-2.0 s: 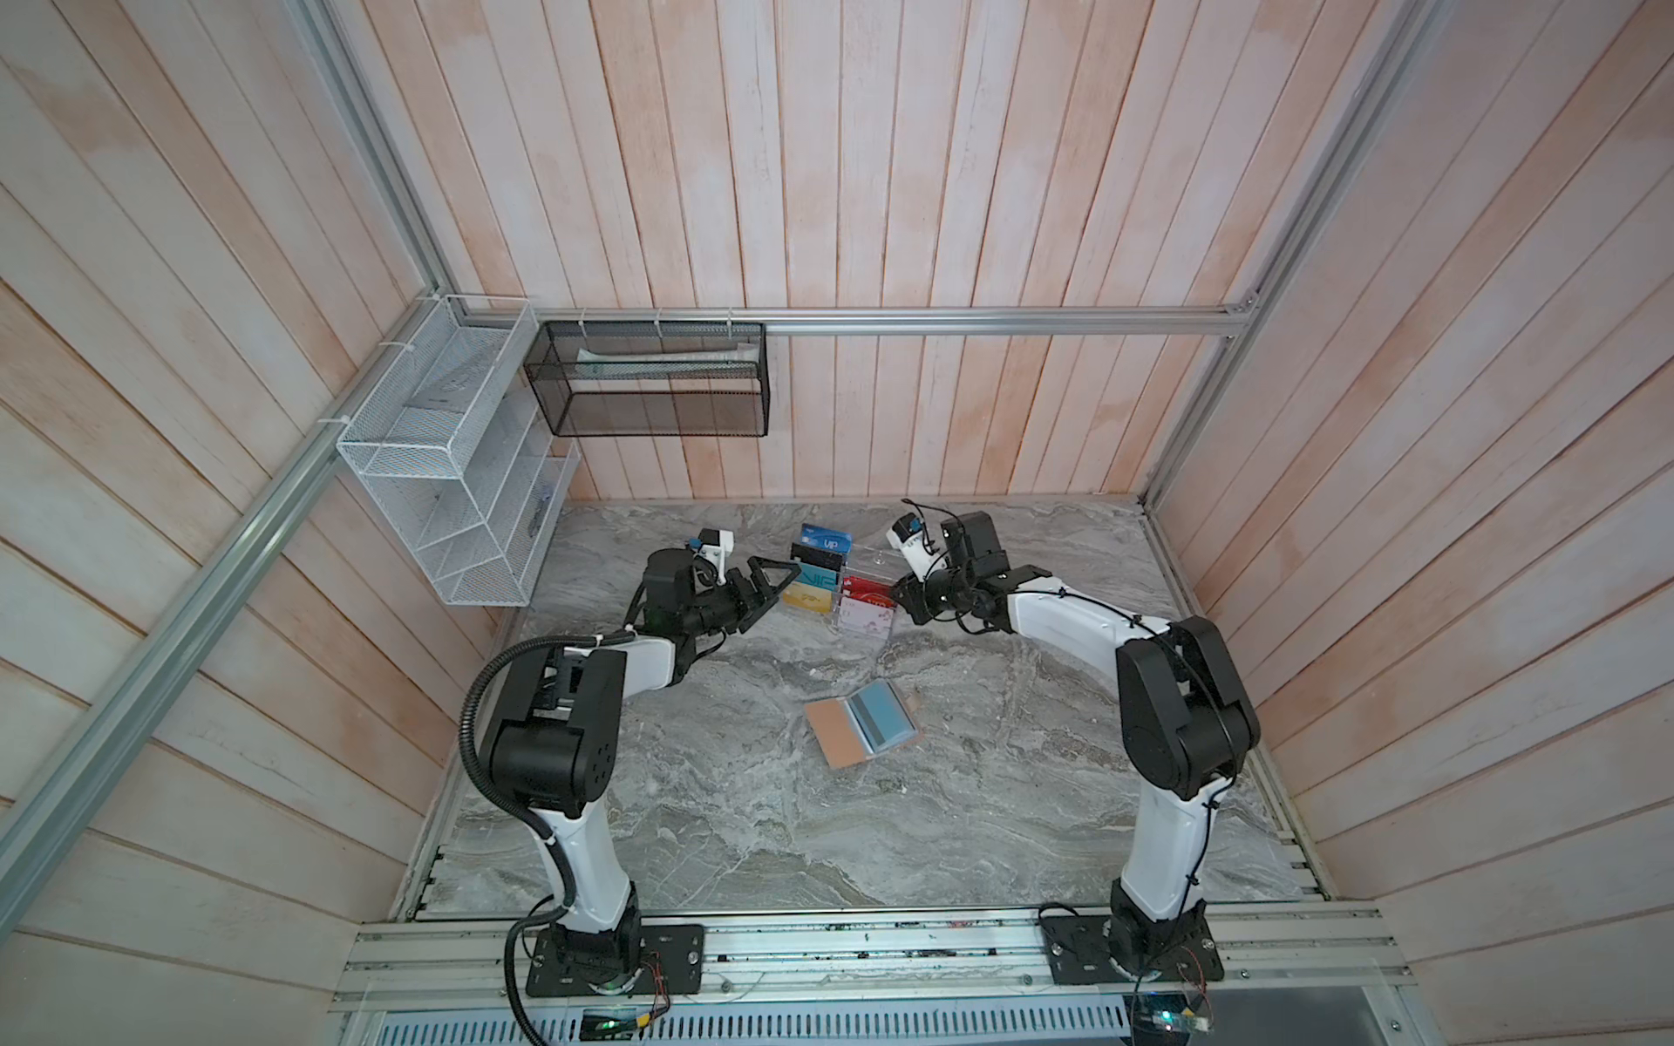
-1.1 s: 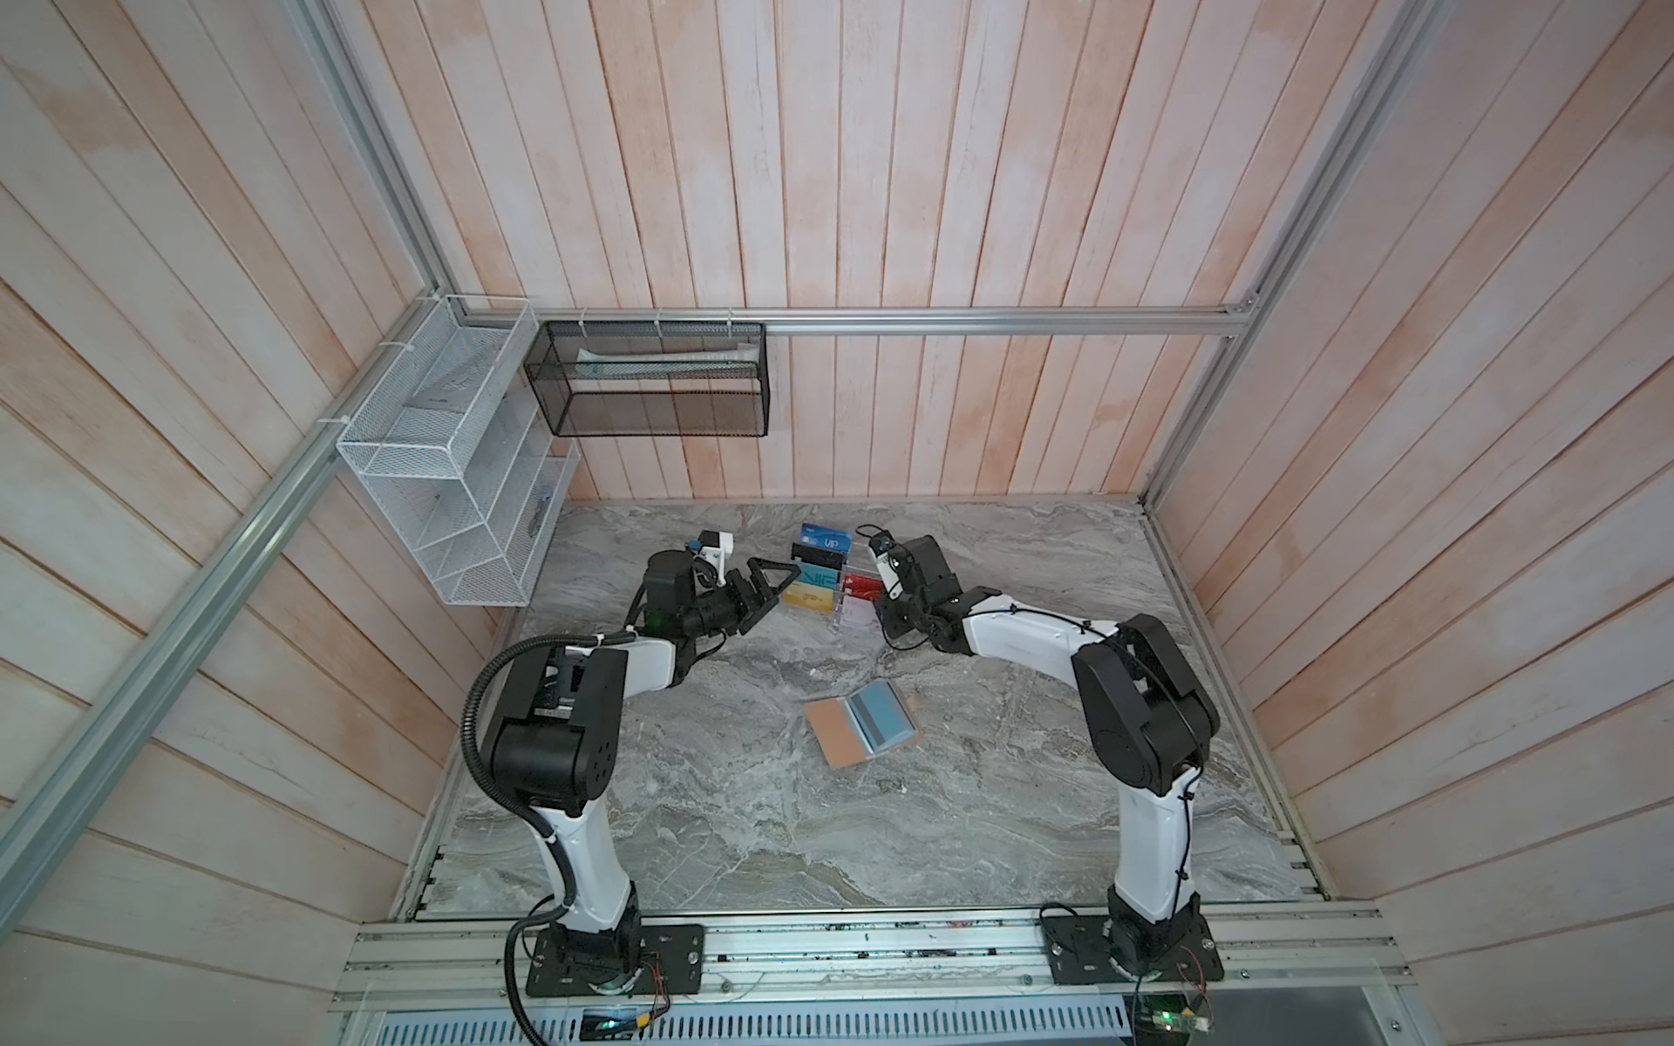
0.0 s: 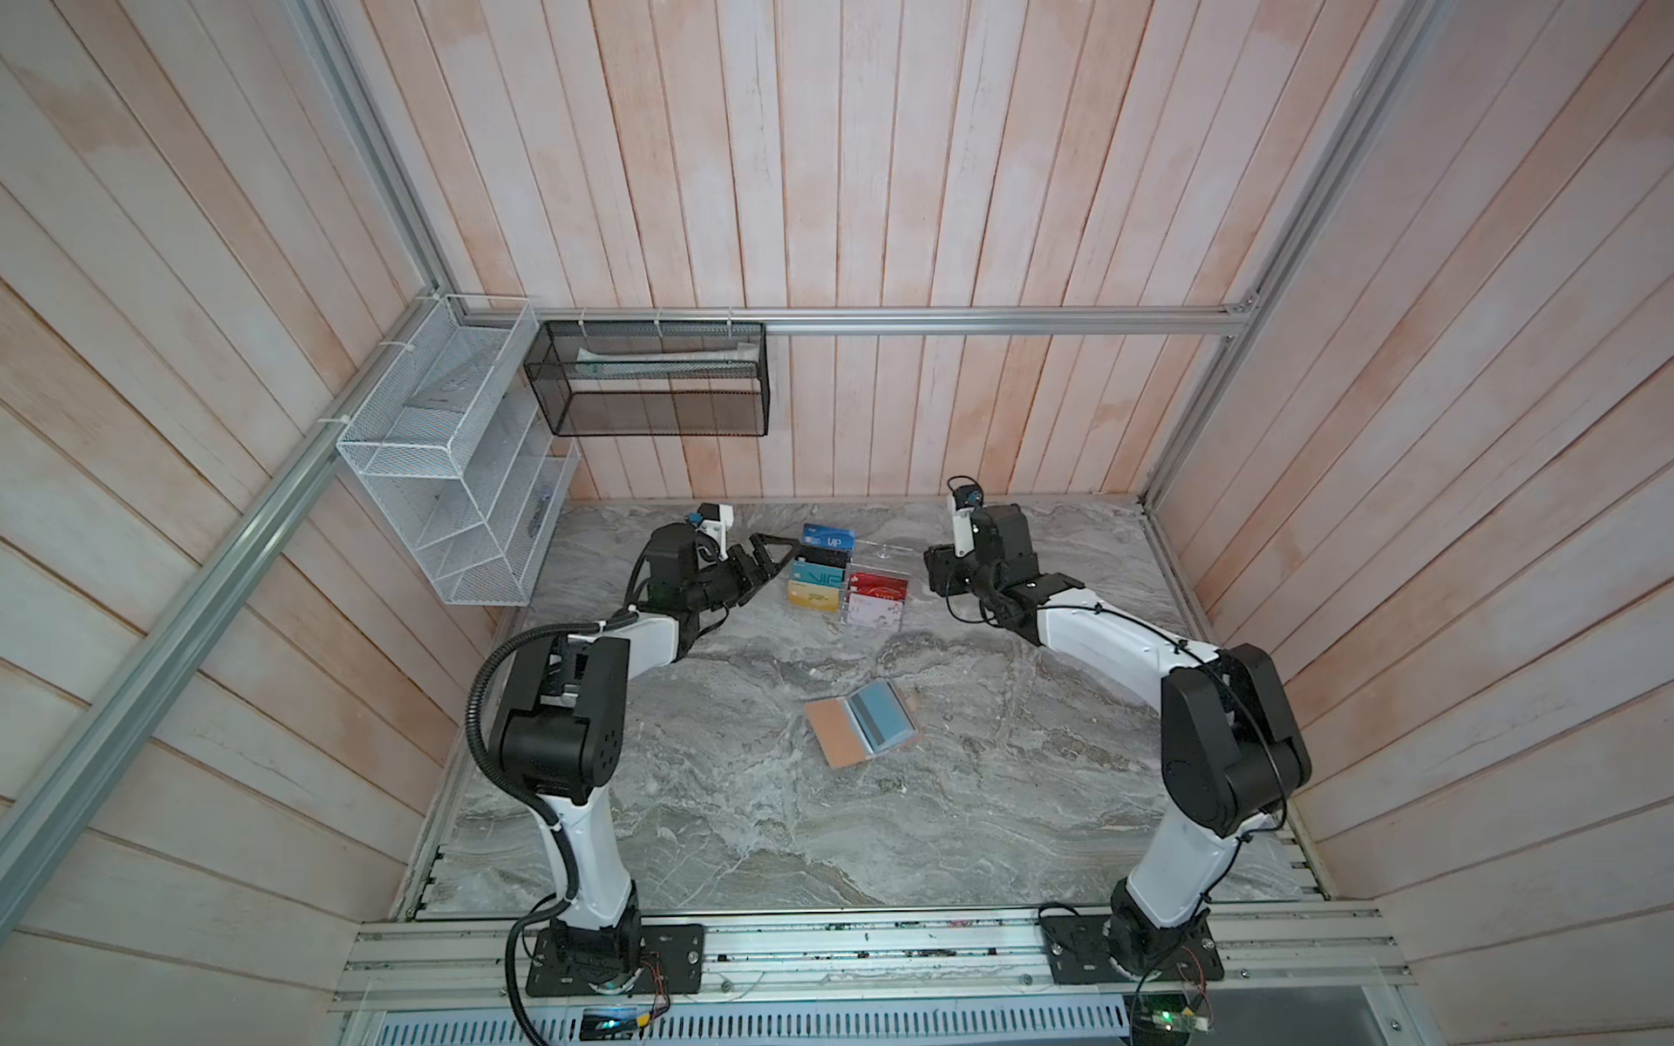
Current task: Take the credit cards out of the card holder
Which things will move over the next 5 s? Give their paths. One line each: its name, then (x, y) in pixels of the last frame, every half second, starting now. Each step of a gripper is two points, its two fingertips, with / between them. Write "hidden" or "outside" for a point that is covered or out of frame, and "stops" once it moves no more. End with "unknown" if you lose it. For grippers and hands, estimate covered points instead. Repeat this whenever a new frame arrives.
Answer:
robot's left gripper: (775, 568)/(799, 545) (778, 564)/(802, 543) (784, 564)/(806, 544) (793, 573)/(814, 554) (787, 598)/(809, 576) (771, 578)/(800, 558) (791, 604)/(820, 582) stops
robot's right gripper: (924, 557)/(959, 551) (907, 552)/(952, 556) (886, 534)/(922, 541) (866, 543)/(901, 549) (858, 548)/(894, 552) (874, 544)/(918, 538) (878, 611)/(928, 593) (879, 628)/(932, 609) (881, 624)/(934, 608) (866, 604)/(921, 589) (872, 609)/(926, 595)

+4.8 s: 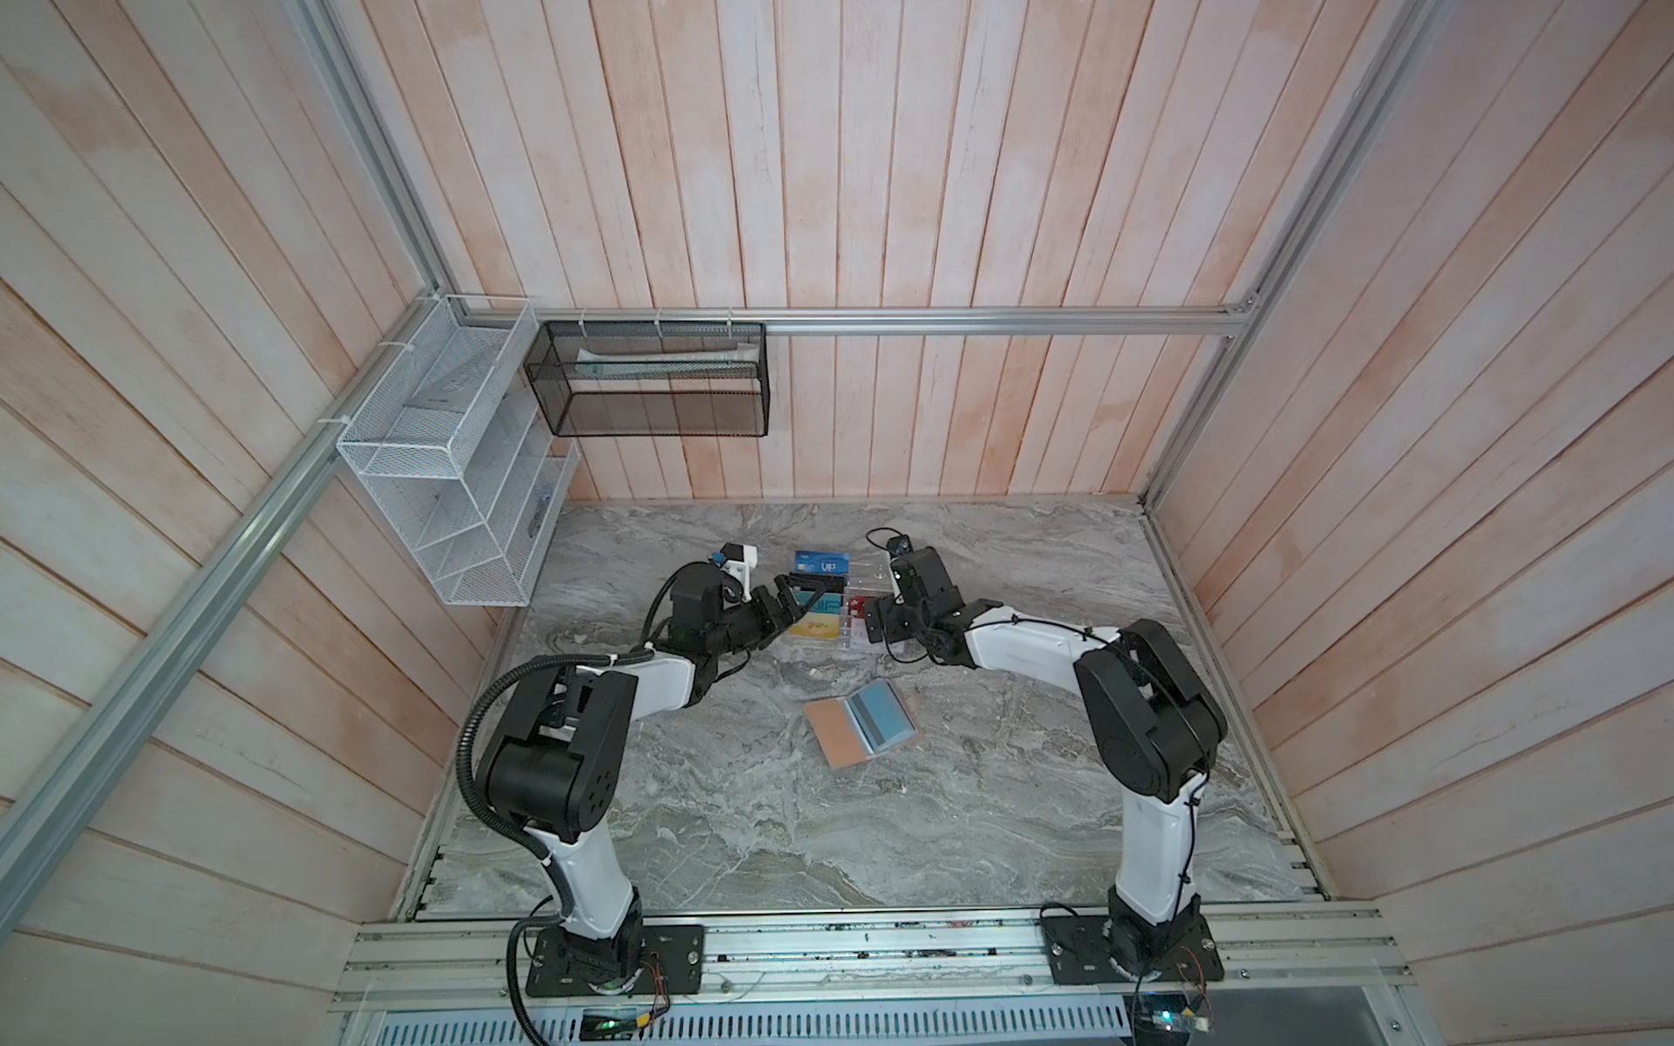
robot's left gripper: (796, 611)/(824, 588) (796, 611)/(824, 588) (797, 614)/(824, 590) (803, 625)/(832, 603) (846, 697)/(872, 669) (847, 727)/(870, 692) (846, 727)/(868, 692) (845, 727)/(867, 692) (841, 726)/(863, 691) (835, 726)/(856, 690) (827, 721)/(847, 685)
robot's right gripper: (868, 611)/(922, 596) (884, 605)/(939, 593) (896, 601)/(952, 590) (901, 613)/(958, 603) (892, 719)/(936, 707) (869, 732)/(908, 718) (865, 736)/(903, 722) (864, 735)/(902, 719) (865, 741)/(902, 726) (856, 749)/(893, 733) (840, 751)/(875, 733)

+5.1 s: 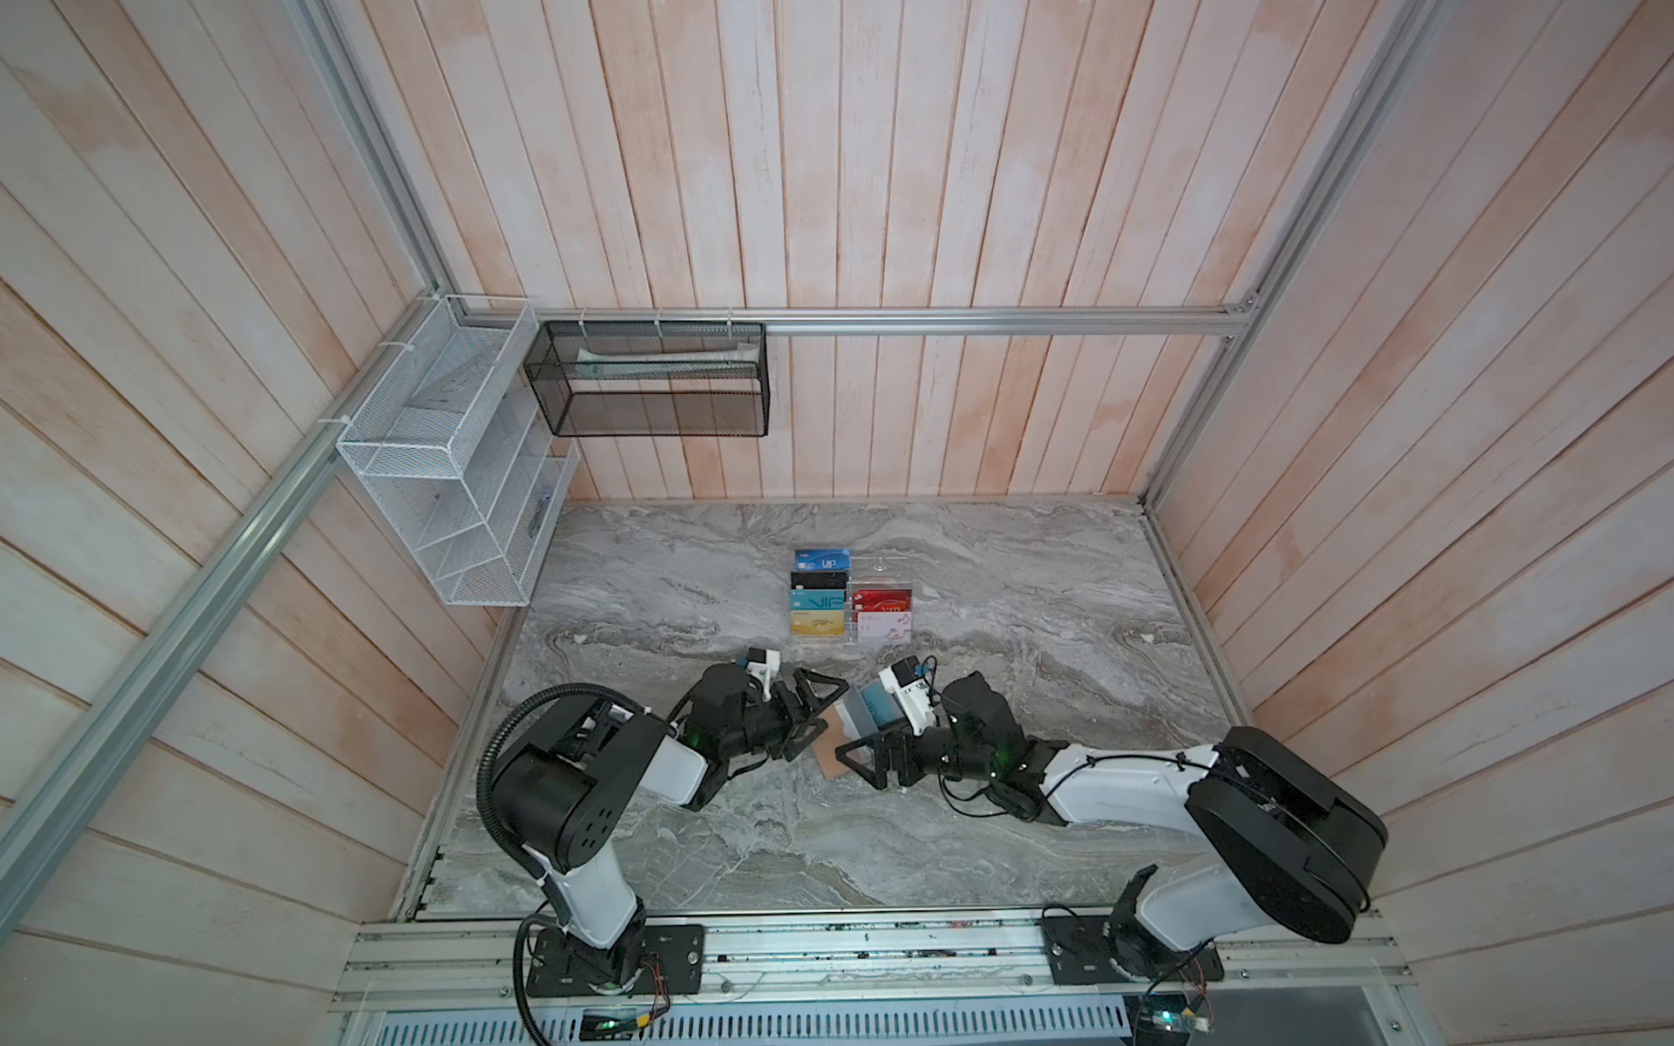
robot's right gripper: (838, 752)/(873, 734) (834, 754)/(868, 736) (821, 764)/(855, 745) (842, 733)/(878, 716) (848, 746)/(882, 731) (844, 750)/(875, 739) (834, 775)/(864, 764) (817, 773)/(847, 761) (815, 749)/(847, 741) (823, 725)/(859, 727) (821, 711)/(855, 717)

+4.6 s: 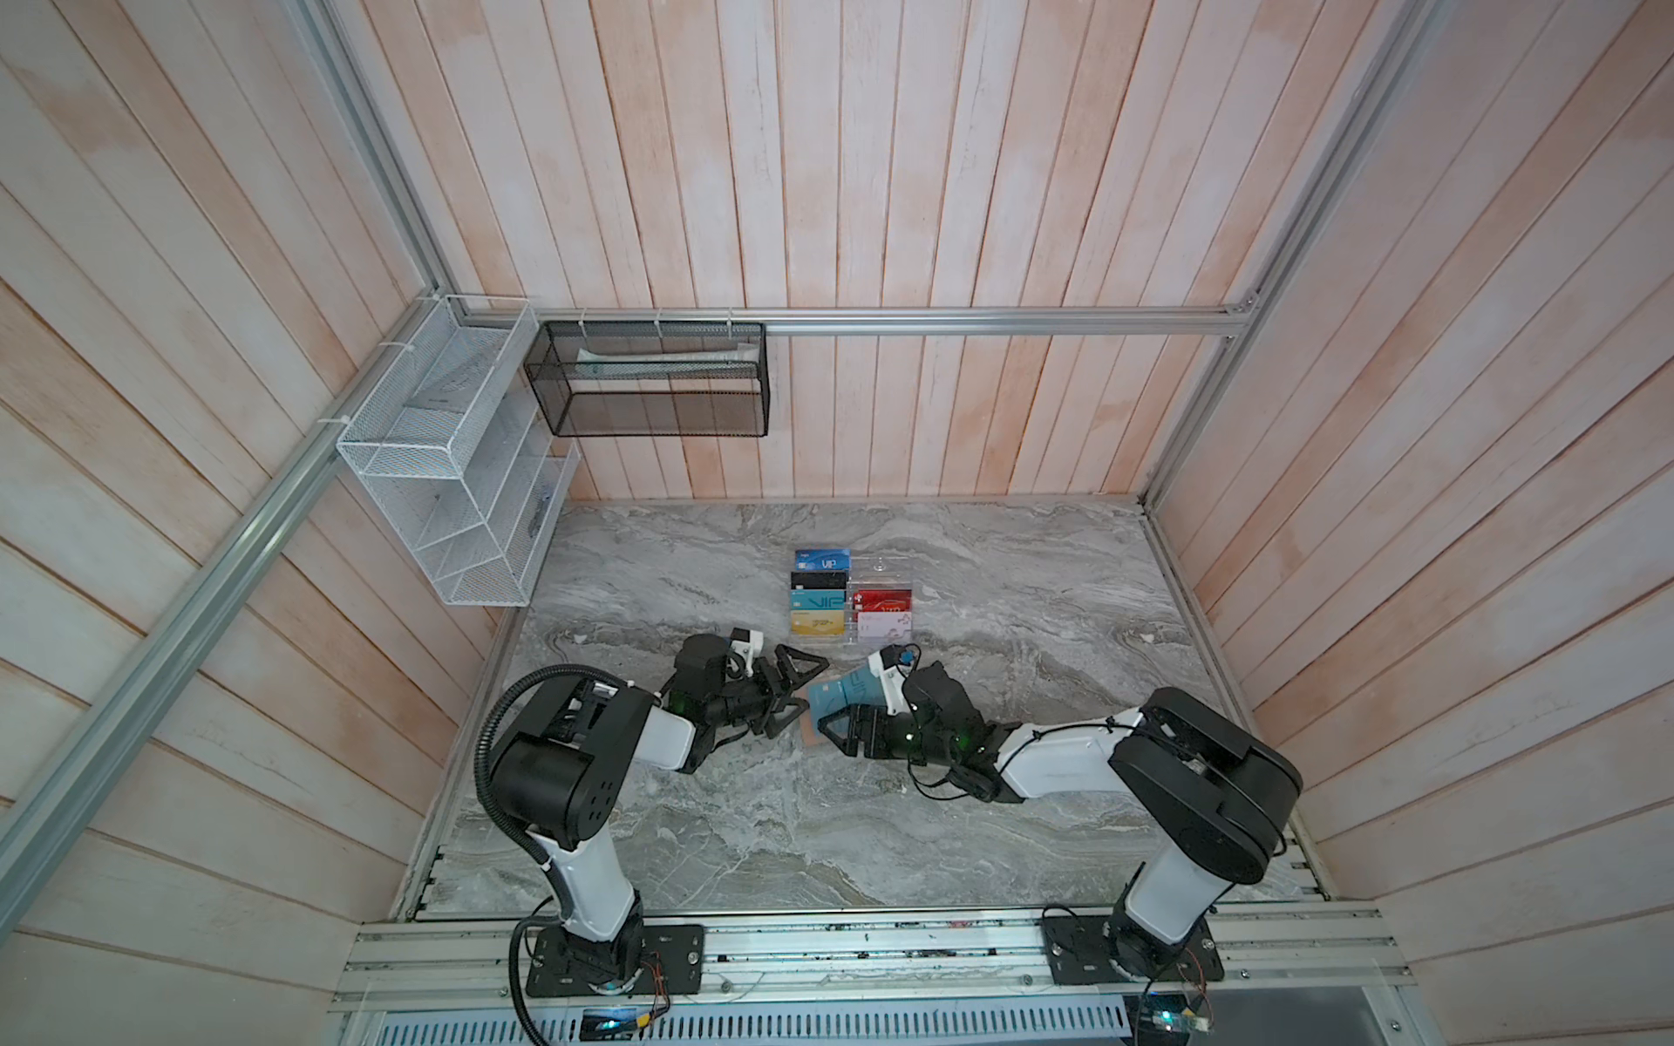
robot's left gripper: (808, 702)/(827, 664) (806, 703)/(824, 666) (807, 703)/(824, 667) (808, 703)/(824, 668) (808, 704)/(824, 669) (808, 704)/(823, 670) (808, 706)/(823, 670) (809, 688)/(824, 650) (823, 697)/(836, 656) (834, 696)/(847, 654) (847, 698)/(860, 668)
robot's right gripper: (821, 723)/(857, 725) (821, 709)/(855, 716) (824, 710)/(853, 719) (830, 716)/(857, 725) (835, 715)/(857, 726) (838, 712)/(854, 723) (838, 720)/(855, 731) (842, 703)/(862, 713) (864, 685)/(884, 695) stops

